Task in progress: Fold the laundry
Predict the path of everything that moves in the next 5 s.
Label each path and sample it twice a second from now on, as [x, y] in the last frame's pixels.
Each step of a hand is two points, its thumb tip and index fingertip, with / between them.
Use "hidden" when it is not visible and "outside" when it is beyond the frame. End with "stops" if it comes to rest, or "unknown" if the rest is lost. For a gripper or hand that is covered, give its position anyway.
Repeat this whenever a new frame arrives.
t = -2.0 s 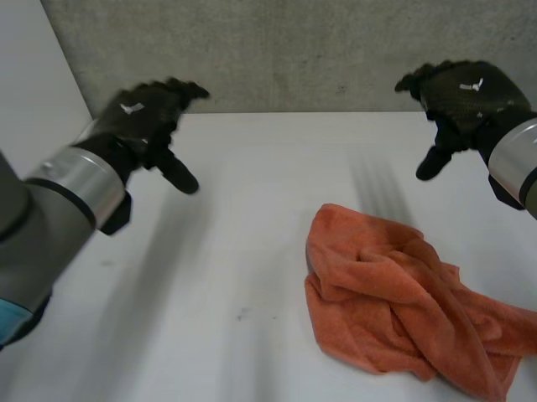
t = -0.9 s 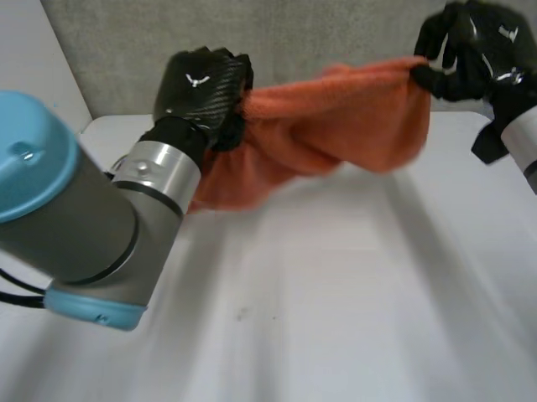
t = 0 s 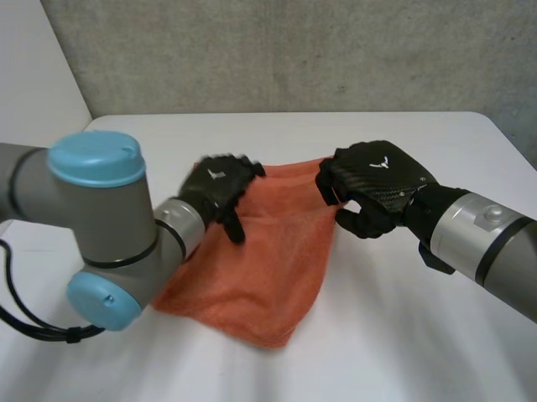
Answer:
orange towel: [252, 251] [245, 247] [227, 242] [233, 244] [252, 244] [270, 258] [274, 245] [286, 77] [278, 145] [269, 219] [264, 220]
left robot hand: [238, 239]/[263, 173] [246, 247]/[257, 210] [198, 217]/[209, 183] [184, 222]/[197, 188] [183, 235]/[195, 200] [197, 252]/[215, 193] [222, 231]/[230, 209] [127, 70]/[133, 43] [137, 153]/[147, 111] [149, 244]/[167, 192] [130, 273]/[154, 228]
right robot hand: [339, 217]/[331, 201] [329, 224]/[314, 196] [327, 272]/[301, 215] [330, 252]/[311, 202] [347, 184]/[340, 163] [382, 232]/[372, 211] [390, 224]/[380, 201] [435, 58]/[434, 29] [417, 160]/[407, 131] [398, 263]/[380, 234] [397, 268]/[379, 238]

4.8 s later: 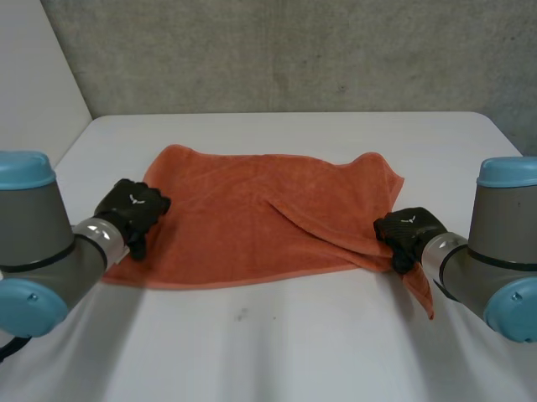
orange towel: [264, 220] [264, 220] [264, 218] [266, 214] [269, 217] [274, 226] [278, 222] [282, 218] [283, 179] [282, 116] [287, 142]
left robot hand: [140, 255]/[166, 208] [118, 294]/[142, 250] [126, 281]/[144, 247] [123, 265]/[136, 239] [109, 248]/[119, 226] [102, 233]/[111, 212] [87, 217]/[97, 195] [73, 201]/[84, 178] [81, 174]/[91, 150] [104, 140]/[112, 115] [113, 167]/[124, 141]
right robot hand: [398, 266]/[379, 237] [397, 270]/[378, 240] [397, 273]/[378, 242] [410, 265]/[398, 231] [431, 270]/[425, 229] [444, 288]/[427, 245] [468, 253]/[454, 222] [493, 219]/[480, 198] [487, 183]/[477, 163] [462, 146]/[454, 121] [467, 170]/[455, 144]

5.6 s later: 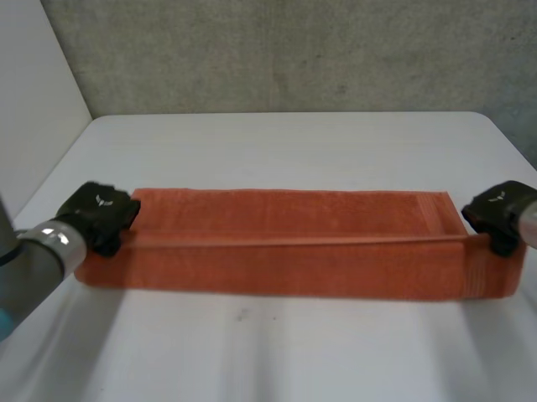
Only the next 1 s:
orange towel: [298, 245] [300, 224] [300, 224]
left robot hand: [113, 250]/[132, 221] [154, 193]/[172, 162] [154, 199]/[184, 135]
right robot hand: [498, 249]/[472, 224] [445, 199]/[431, 170] [459, 180]/[454, 115]

